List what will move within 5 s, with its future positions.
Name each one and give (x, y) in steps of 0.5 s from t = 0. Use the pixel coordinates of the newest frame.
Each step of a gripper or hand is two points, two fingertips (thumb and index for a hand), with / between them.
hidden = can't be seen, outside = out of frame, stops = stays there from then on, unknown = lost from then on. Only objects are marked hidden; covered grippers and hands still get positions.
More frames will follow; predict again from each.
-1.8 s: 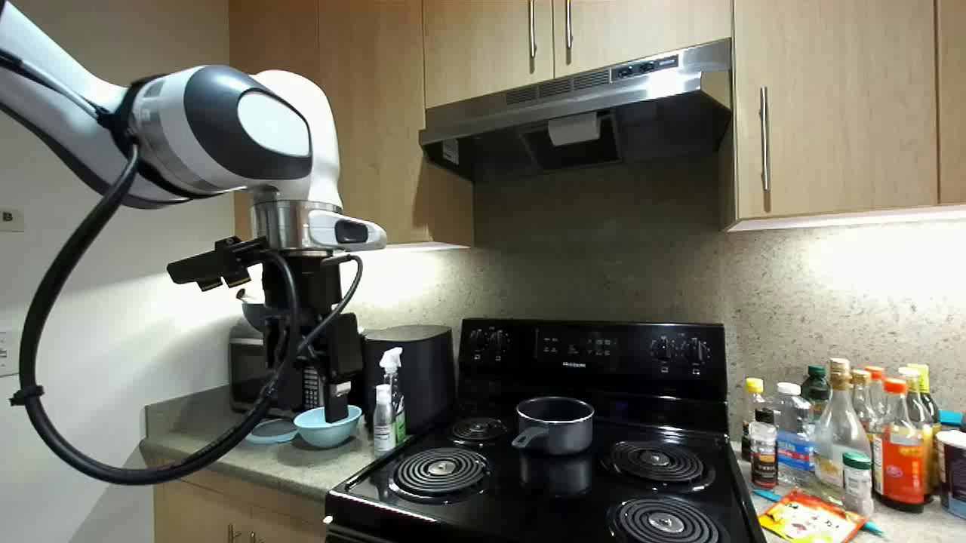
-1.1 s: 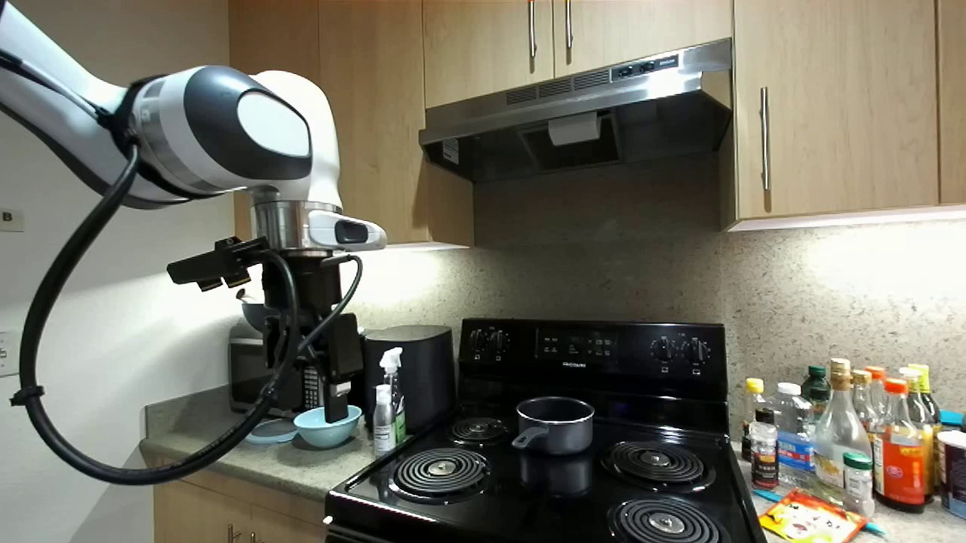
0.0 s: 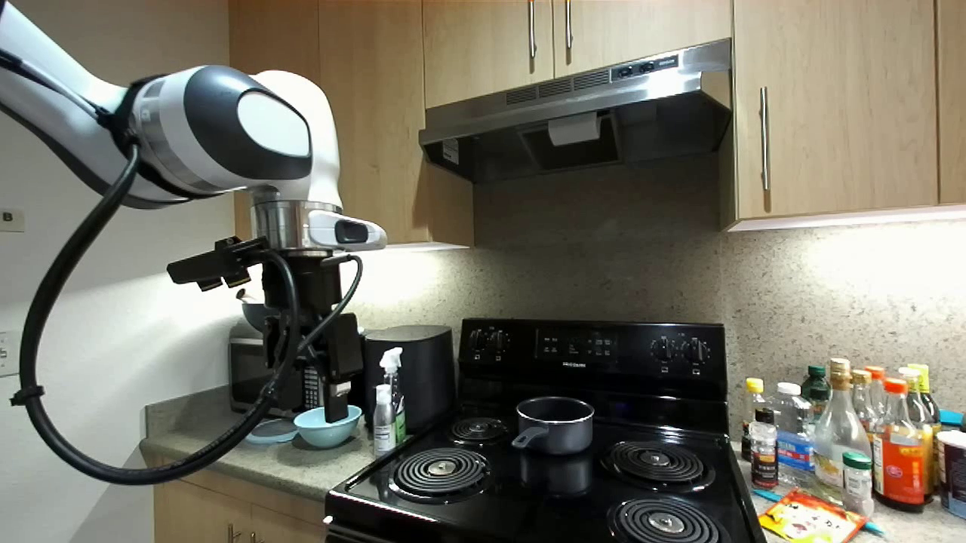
gripper: (337, 420)/(295, 409) (337, 420)/(295, 409) (337, 420)/(295, 409) (337, 420)/(295, 409) (337, 420)/(295, 409) (358, 372)/(315, 366) (405, 344)/(364, 340) (418, 348)/(377, 344) (459, 338)/(423, 329) (482, 347)/(445, 346) (477, 347)/(441, 346)

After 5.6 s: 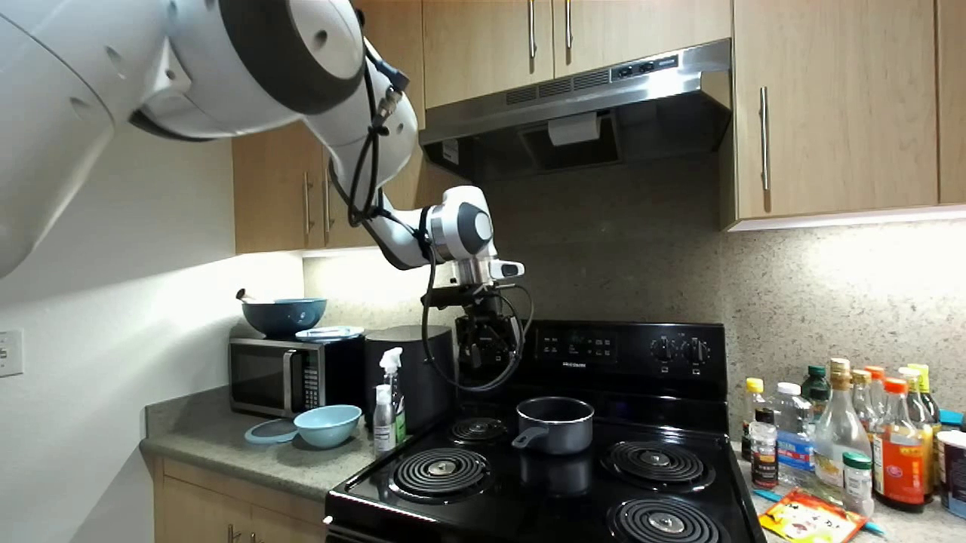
gripper: (512, 369)/(479, 366) (526, 389)/(493, 387) (528, 404)/(496, 402) (543, 436)/(510, 434) (542, 436)/(509, 434) (554, 451)/(513, 449) (552, 455)/(510, 453) (532, 436)/(493, 435) (529, 435)/(490, 435) (533, 448)/(497, 447) (525, 453)/(508, 452)

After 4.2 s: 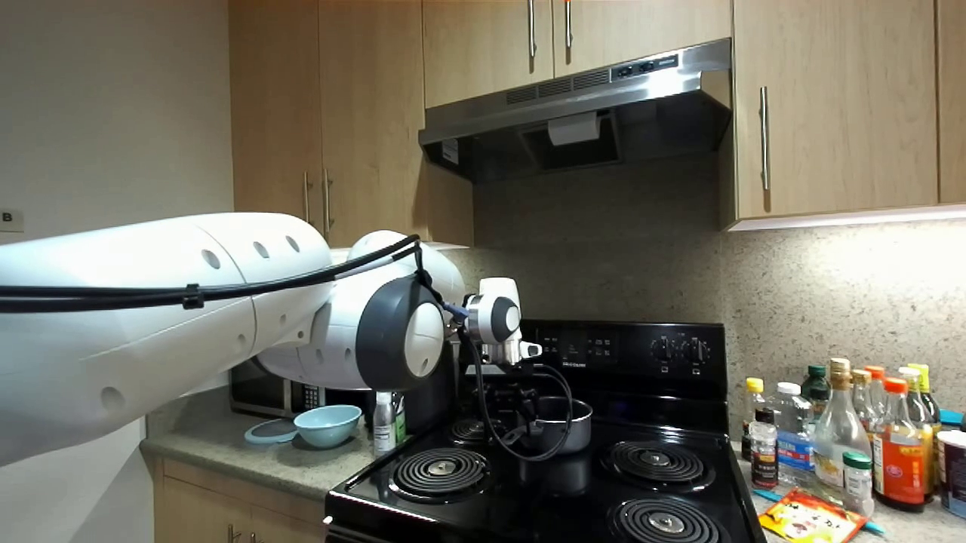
gripper: (530, 438)/(491, 437) (531, 451)/(502, 450) (522, 455)/(512, 455) (520, 447)/(517, 447) (521, 440)/(518, 440) (523, 444)/(516, 444) (534, 454)/(509, 453) (540, 415)/(504, 415) (536, 403)/(502, 404) (547, 435)/(514, 434) (542, 440)/(527, 439)

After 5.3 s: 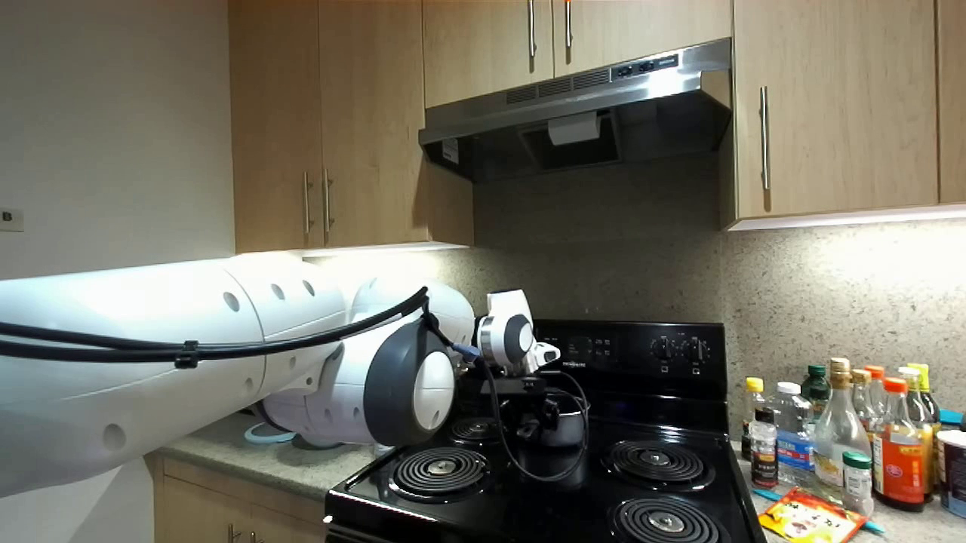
gray saucepan: (551, 419) (554, 418) (558, 419) (561, 420) (564, 421) (566, 422) (568, 422) (568, 422) (569, 421) stops
gripper: (542, 442)/(535, 442) (547, 437)/(547, 437) (552, 436)/(552, 436) (551, 443)/(551, 443) (547, 453)/(547, 453) (549, 453)/(549, 453) (550, 451)/(550, 451) (550, 449)/(550, 449) (549, 448)/(549, 448) (555, 467)/(555, 467) (557, 468)/(557, 468)

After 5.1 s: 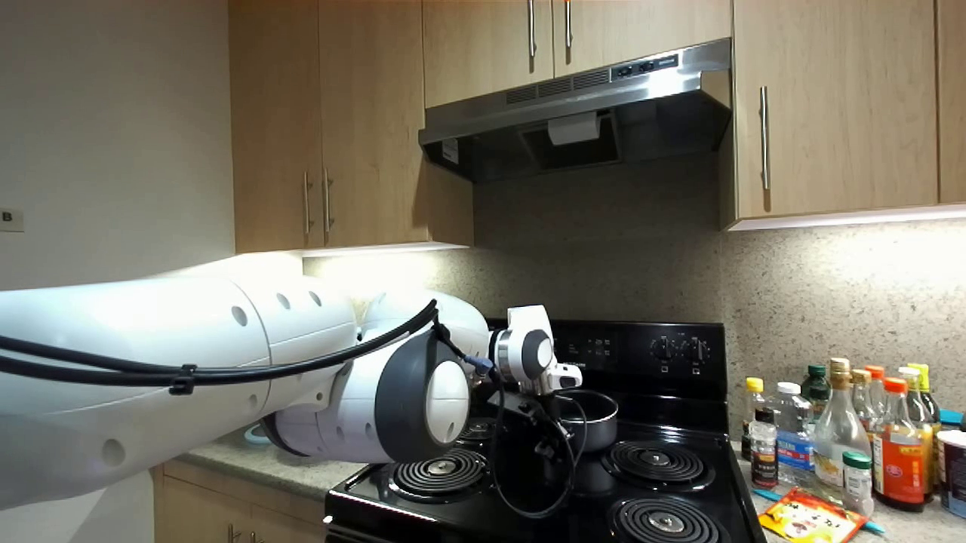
gray saucepan: (577, 422) (580, 422) (581, 422) (581, 422) (581, 424) (581, 422) (578, 424) (553, 421) stops
gripper: (557, 468)/(557, 468) (559, 474)/(559, 474) (557, 479)/(557, 479) (557, 476)/(557, 476) (543, 468)/(543, 468) (542, 465)/(542, 465) (531, 456)/(531, 456) (482, 416)/(481, 416) (474, 410)/(473, 410) (477, 412)/(475, 412) (483, 433)/(482, 433)

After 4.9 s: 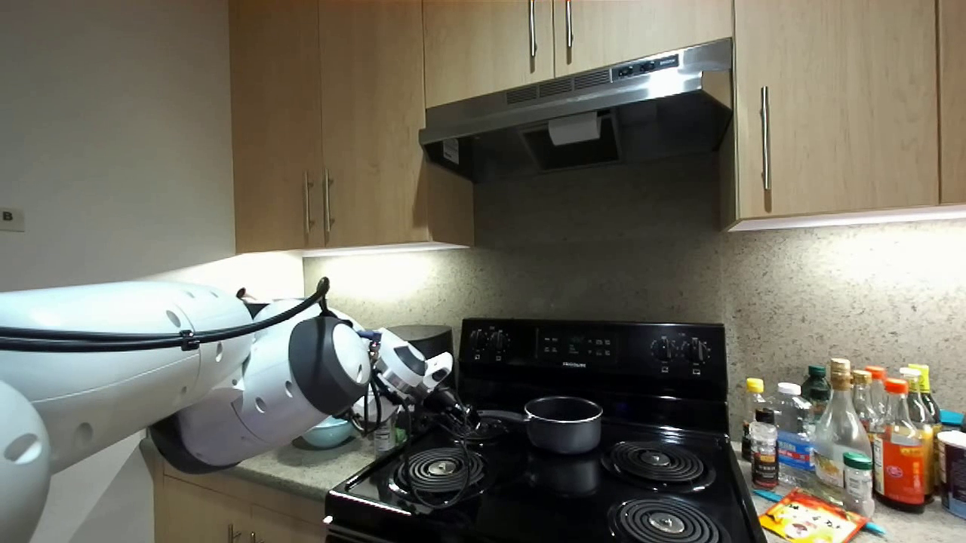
human hand: outside outside outside (854, 419)/(797, 377) (672, 419)/(642, 396) (689, 501)/(677, 521) outside outside outside outside outside
gripper: (484, 431)/(483, 431) (474, 435)/(473, 434) (473, 435)/(472, 435) (470, 417)/(464, 410) (458, 397)/(448, 383) (463, 399)/(455, 383) (474, 406)/(473, 386) (478, 410)/(480, 389) (479, 411)/(483, 389) (507, 422)/(518, 394) (524, 425)/(539, 395)

